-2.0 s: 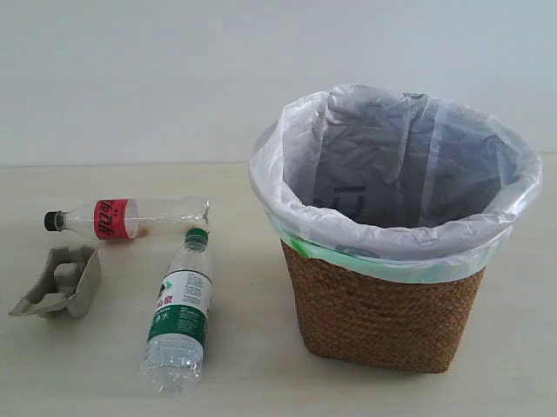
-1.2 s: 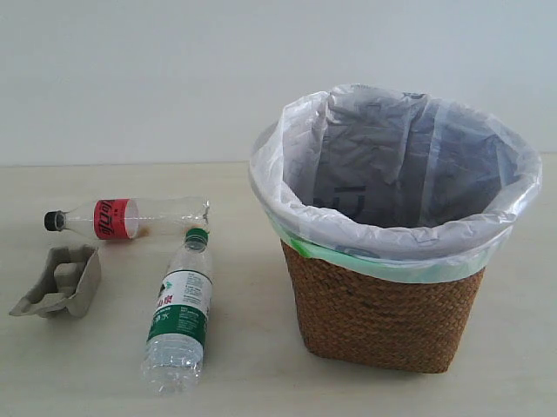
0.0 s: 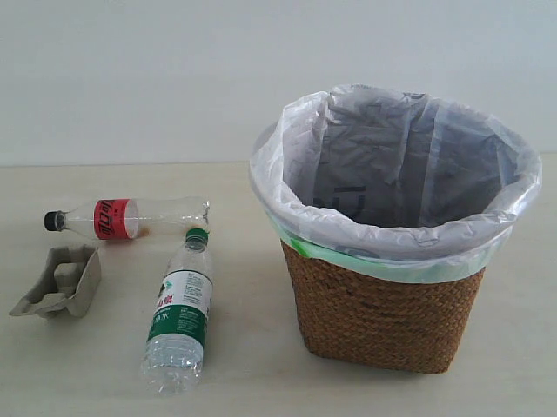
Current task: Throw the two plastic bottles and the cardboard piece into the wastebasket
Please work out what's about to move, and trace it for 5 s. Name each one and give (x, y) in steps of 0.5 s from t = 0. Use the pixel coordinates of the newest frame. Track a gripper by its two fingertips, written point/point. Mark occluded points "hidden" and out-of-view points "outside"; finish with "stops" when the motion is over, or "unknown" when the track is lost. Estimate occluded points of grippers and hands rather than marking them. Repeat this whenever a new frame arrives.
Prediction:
gray cardboard piece: (60, 282) (60, 282) (60, 282) (60, 282) (60, 282) (59, 283) hidden hidden (17, 113) hidden hidden
robot's left gripper: outside outside/(63, 213) (44, 271)/(119, 282) (69, 274)/(137, 288) (90, 284)/(154, 303) (111, 299)/(133, 305) (78, 215)/(101, 228) outside (213, 61)/(241, 68) (291, 51)/(367, 105) (121, 143)/(188, 165)

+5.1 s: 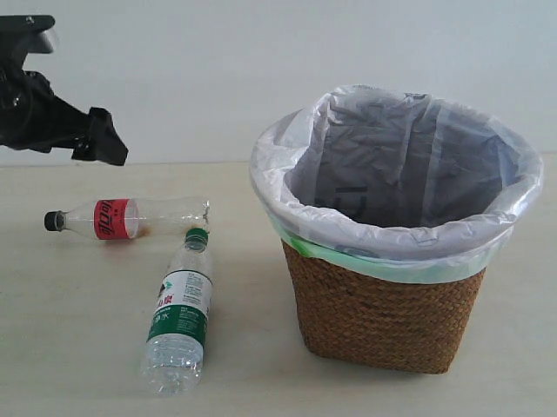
red-label cola bottle: (132, 218) (132, 218) (132, 218) (131, 216) (107, 141) (88, 67) (80, 24) (83, 38) hidden hidden (187, 120)
robot's left gripper: (115, 159)/(181, 181) (165, 200)/(161, 268) (203, 206)/(201, 271) (205, 217)/(204, 251) (176, 138)/(200, 166) outside outside (87, 70)/(122, 45) outside/(42, 38) outside (316, 12)/outside

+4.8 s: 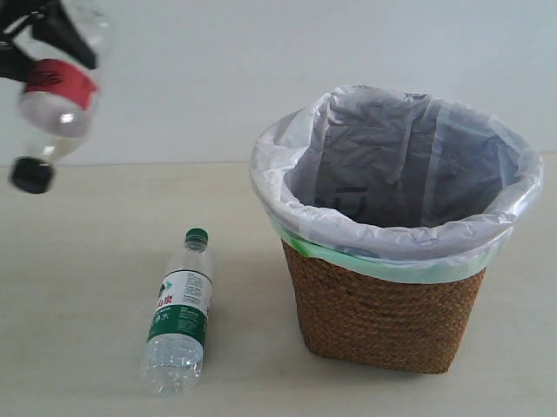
red-label cola bottle: (63, 91) (372, 163) (385, 222) stops
green-label water bottle: (180, 315) (180, 315) (180, 315) (180, 315) (178, 314) (174, 314) (170, 314) (118, 227) hidden (169, 16) (315, 132)
robot's left gripper: (137, 98)/(176, 78) (400, 1)/outside (290, 64)/(368, 56) (141, 245)/(220, 270) (176, 331)/(254, 342) (189, 348)/(263, 356) (203, 354)/(246, 360) (184, 310)/(226, 318) outside/(51, 43) (11, 92)/(67, 93) outside

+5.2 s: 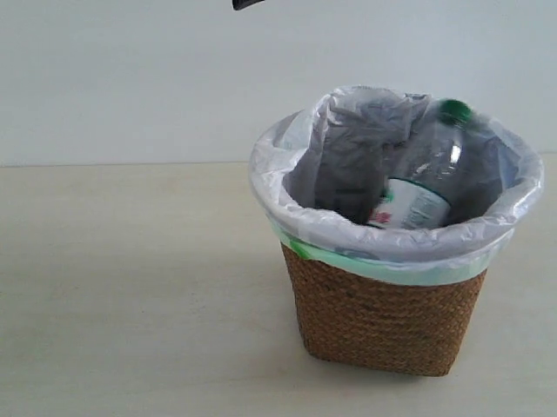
robot's left gripper: outside outside outside outside outside (21, 218)/(24, 220) (1, 209)/(4, 211) outside outside outside outside

